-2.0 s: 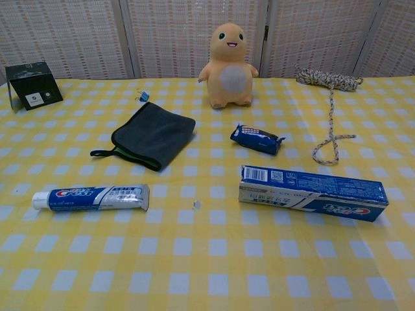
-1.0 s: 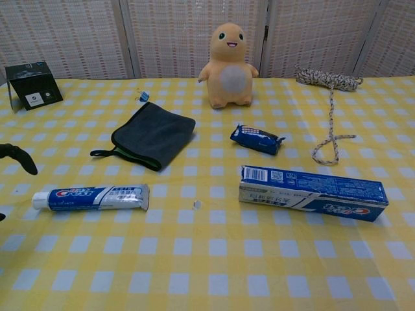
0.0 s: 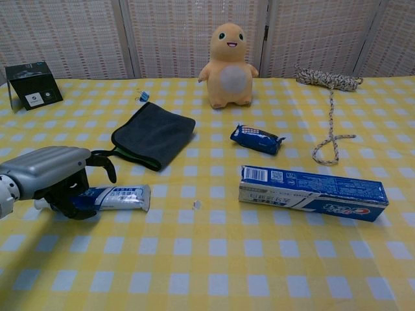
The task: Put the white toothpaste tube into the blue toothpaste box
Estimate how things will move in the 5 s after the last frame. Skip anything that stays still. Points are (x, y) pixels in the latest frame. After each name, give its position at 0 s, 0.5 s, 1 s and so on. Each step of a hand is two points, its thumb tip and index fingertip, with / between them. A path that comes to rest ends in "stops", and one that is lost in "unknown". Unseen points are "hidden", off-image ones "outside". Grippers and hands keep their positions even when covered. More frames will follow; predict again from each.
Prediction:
white and blue toothpaste tube: (93, 198) (92, 199) (101, 188) (101, 159) (91, 141) (79, 128) (65, 119) (60, 116) (60, 118) (58, 116) (62, 90)
blue toothpaste box: (313, 193) (313, 193) (313, 193) (313, 193) (313, 193) (313, 193) (313, 191) (316, 187) (320, 186) (320, 184) (305, 169)
left robot hand: (96, 213)/(114, 181) (99, 212)/(111, 186) (109, 197)/(116, 175) (104, 169)/(108, 145) (94, 150)/(99, 127) (83, 137)/(87, 114) (71, 128)/(75, 106) (66, 124)/(70, 103) (66, 127)/(70, 105) (65, 124)/(68, 102) (68, 98)/(71, 76)
right robot hand: outside outside outside outside (399, 193)/(368, 144) (375, 197)/(347, 154) (341, 197)/(322, 165) (331, 192)/(320, 168) (335, 193)/(326, 168) (334, 191)/(327, 166) (323, 181)/(316, 154)

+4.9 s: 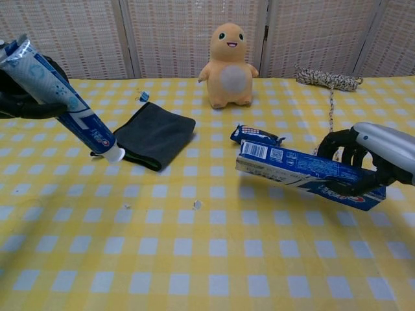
white and blue toothpaste tube: (60, 98) (70, 55) (83, 12) (95, 17) (107, 12) (115, 8) (121, 14) (123, 4) (128, 5) (139, 18) (193, 97)
blue toothpaste box: (310, 175) (283, 145) (269, 134) (263, 131) (244, 130) (229, 131) (217, 127) (219, 123) (220, 115) (209, 104) (208, 107)
left robot hand: (67, 108)/(70, 86) (75, 59)/(73, 34) (73, 0)/(77, 0) (86, 6)/(87, 0) (93, 1)/(96, 0) (102, 0)/(105, 0) (121, 2)/(118, 0) (117, 0)/(117, 0) (118, 0)/(120, 0) (133, 1)/(128, 0) (147, 19)/(133, 0)
right robot hand: (325, 184)/(319, 159) (314, 167)/(306, 134) (299, 163)/(293, 128) (286, 161)/(286, 130) (266, 158)/(269, 129) (252, 162)/(255, 131) (244, 157)/(247, 126) (245, 153)/(248, 122) (246, 148)/(252, 117) (237, 142)/(244, 109) (238, 143)/(244, 110)

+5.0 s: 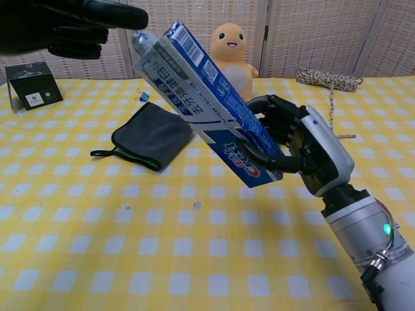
white and blue toothpaste tube: (193, 97) (205, 86) (223, 82) (222, 83) (219, 87) (219, 85) (219, 89) hidden hidden hidden hidden
blue toothpaste box: (208, 107) (217, 97) (233, 94) (232, 94) (228, 98) (228, 96) (228, 100) (225, 100) (223, 99) (225, 103) (242, 136)
left robot hand: (147, 19)/(133, 0) (137, 13)/(133, 0) (128, 26)/(133, 0) (133, 66)/(148, 0) (148, 72)/(161, 0) (159, 86)/(172, 8) (163, 82)/(176, 5) (175, 94)/(190, 14) (183, 97)/(191, 20) (164, 43)/(170, 4) (118, 58)/(132, 15)
right robot hand: (238, 143)/(244, 110) (244, 136)/(253, 104) (255, 131)/(265, 102) (253, 130)/(262, 101) (250, 134)/(259, 105) (250, 132)/(260, 102) (250, 135)/(259, 106) (247, 137)/(257, 107) (246, 136)/(256, 105) (250, 139)/(258, 106) (267, 160)/(267, 127)

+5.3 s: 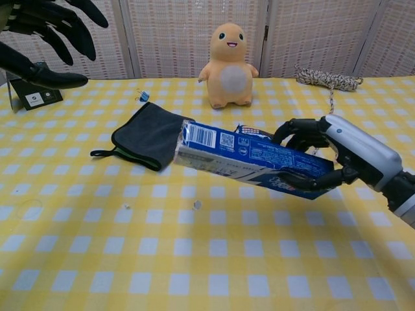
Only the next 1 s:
blue toothpaste box: (254, 159) (274, 192) (275, 199)
left robot hand: (88, 80)/(107, 26) (75, 93)/(96, 34) (55, 98)/(75, 33)
right robot hand: (279, 175)/(273, 143) (297, 199)/(282, 168) (318, 185)/(298, 121)

